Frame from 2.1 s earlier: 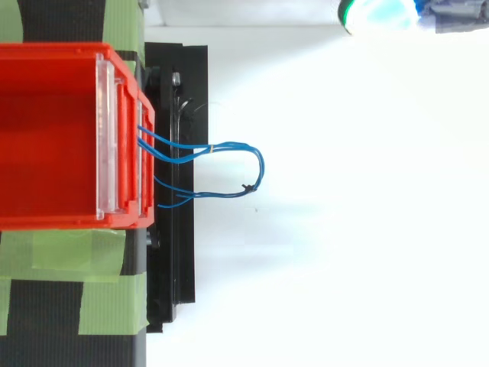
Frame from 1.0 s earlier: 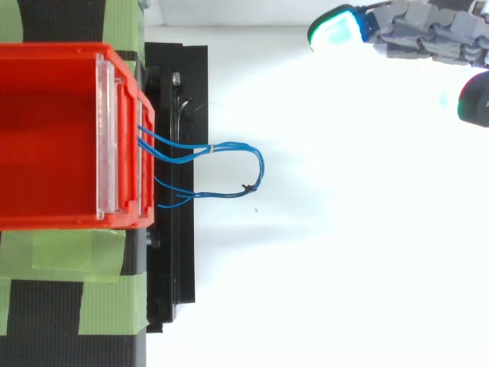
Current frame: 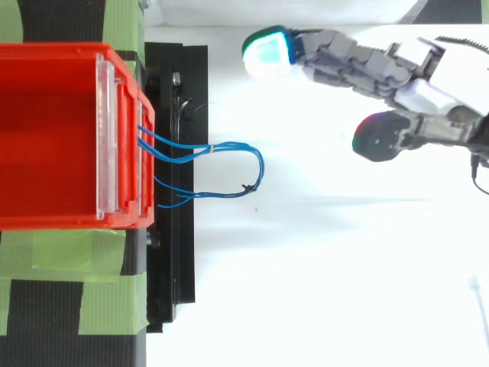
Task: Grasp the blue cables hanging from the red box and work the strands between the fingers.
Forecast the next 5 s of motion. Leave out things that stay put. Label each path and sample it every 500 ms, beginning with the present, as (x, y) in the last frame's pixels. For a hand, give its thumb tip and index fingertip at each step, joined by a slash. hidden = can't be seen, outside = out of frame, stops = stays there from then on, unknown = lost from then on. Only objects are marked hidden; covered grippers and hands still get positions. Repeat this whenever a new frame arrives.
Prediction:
blue cable bundle: (206, 164) (206, 164) (206, 164) (206, 164) (206, 164) (206, 164) (206, 164) (206, 164) (206, 164) (207, 169) (211, 177)
five-fingered robot hand: (343, 137)/(246, 62) (320, 159)/(228, 68) (310, 176)/(224, 79) (270, 193)/(195, 98) (256, 197)/(185, 103) (242, 200)/(175, 107) (236, 205)/(170, 113) (234, 210)/(167, 119) (233, 214)/(165, 125) (233, 214)/(161, 123) (231, 211)/(162, 121)

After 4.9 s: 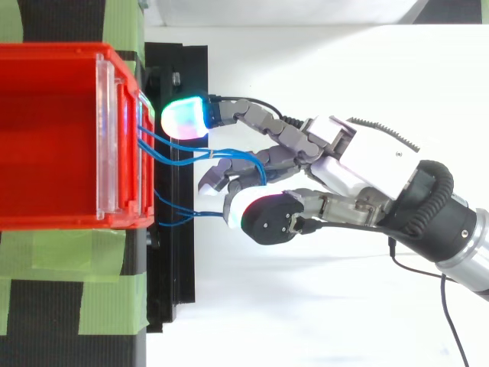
blue cable bundle: (209, 175) (220, 184) (236, 180) (231, 162) (231, 165) stops
five-fingered robot hand: (231, 212)/(162, 121) (231, 209)/(163, 120) (230, 209)/(165, 122) (230, 210)/(166, 124) (230, 210)/(167, 133) (230, 208)/(168, 149) (226, 210)/(170, 155) (222, 211)/(172, 161) (219, 212)/(173, 166) stops

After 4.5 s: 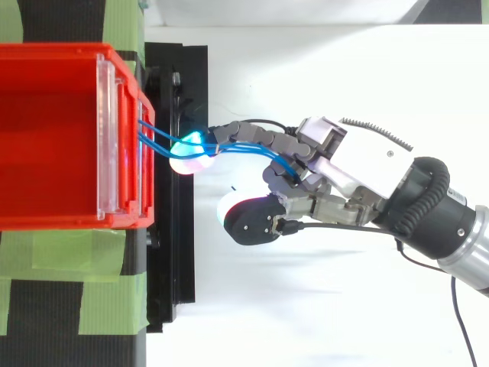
blue cable bundle: (232, 167) (232, 167) (232, 167) (232, 167) (232, 167) (232, 167) (232, 166) (233, 165) (235, 162) (241, 156) (249, 148)
five-fingered robot hand: (219, 212)/(173, 166) (219, 212)/(173, 166) (219, 212)/(173, 166) (219, 212)/(174, 167) (219, 212)/(176, 170) (219, 212)/(178, 173) (218, 211)/(179, 175) (217, 209)/(179, 175) (221, 200)/(182, 171) (231, 182)/(191, 160) (243, 157)/(200, 144)

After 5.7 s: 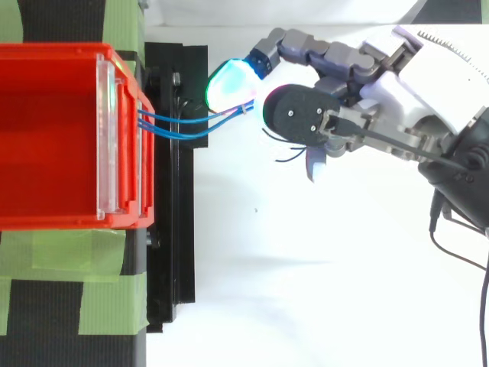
five-fingered robot hand: (255, 108)/(212, 109) (250, 107)/(218, 116) (244, 122)/(221, 125) (238, 125)/(222, 129) (233, 128)/(224, 133) (225, 128)/(222, 133) (216, 125)/(217, 127) (214, 127)/(215, 128) (215, 130)/(216, 129) (216, 134)/(216, 130) (212, 134)/(216, 133)

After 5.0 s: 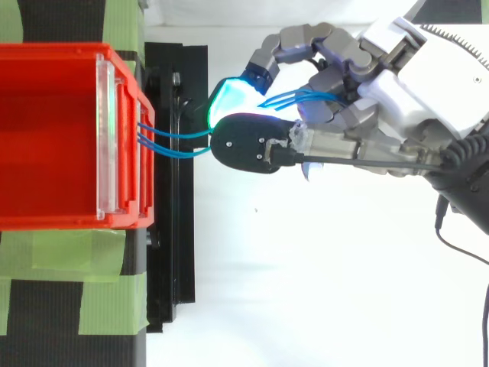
five-fingered robot hand: (212, 134)/(216, 133) (210, 133)/(216, 133) (209, 130)/(216, 131) (210, 123)/(215, 127) (210, 116)/(214, 122) (212, 118)/(215, 125) (215, 122)/(216, 130) (217, 125)/(218, 135) (225, 142)/(233, 147) (225, 153)/(239, 150) (214, 146)/(235, 146)

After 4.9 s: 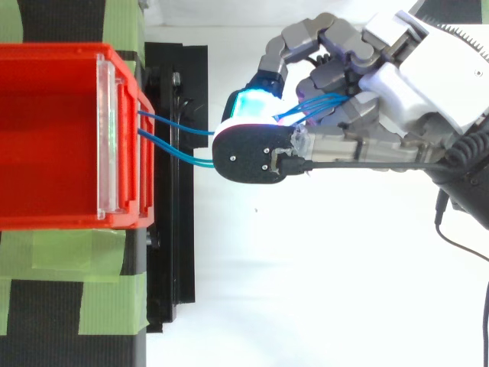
blue cable bundle: (254, 132) (254, 131) (248, 106) (247, 100) (246, 106) (245, 110) (246, 113) stops
five-fingered robot hand: (214, 147)/(235, 147) (213, 144)/(232, 143) (199, 87)/(211, 95) (194, 74)/(198, 78) (195, 83)/(199, 91) (198, 94)/(206, 105) (198, 99)/(211, 112) (197, 101)/(213, 116) (196, 103)/(213, 119) (194, 105)/(212, 121) (193, 107)/(211, 122)

